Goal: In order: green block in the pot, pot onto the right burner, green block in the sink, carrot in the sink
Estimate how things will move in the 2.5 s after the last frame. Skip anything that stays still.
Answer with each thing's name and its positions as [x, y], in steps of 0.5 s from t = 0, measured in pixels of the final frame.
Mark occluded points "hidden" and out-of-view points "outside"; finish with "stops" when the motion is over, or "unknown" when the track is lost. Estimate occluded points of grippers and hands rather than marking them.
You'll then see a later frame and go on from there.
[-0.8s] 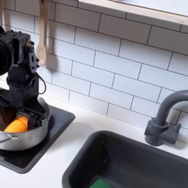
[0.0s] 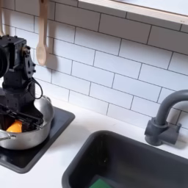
orange toy carrot: [14, 129] [17, 117] [18, 100] [47, 109] [76, 125] [97, 142]
gripper: [17, 127] [22, 114] [25, 95] [50, 98] [82, 116] [102, 134]

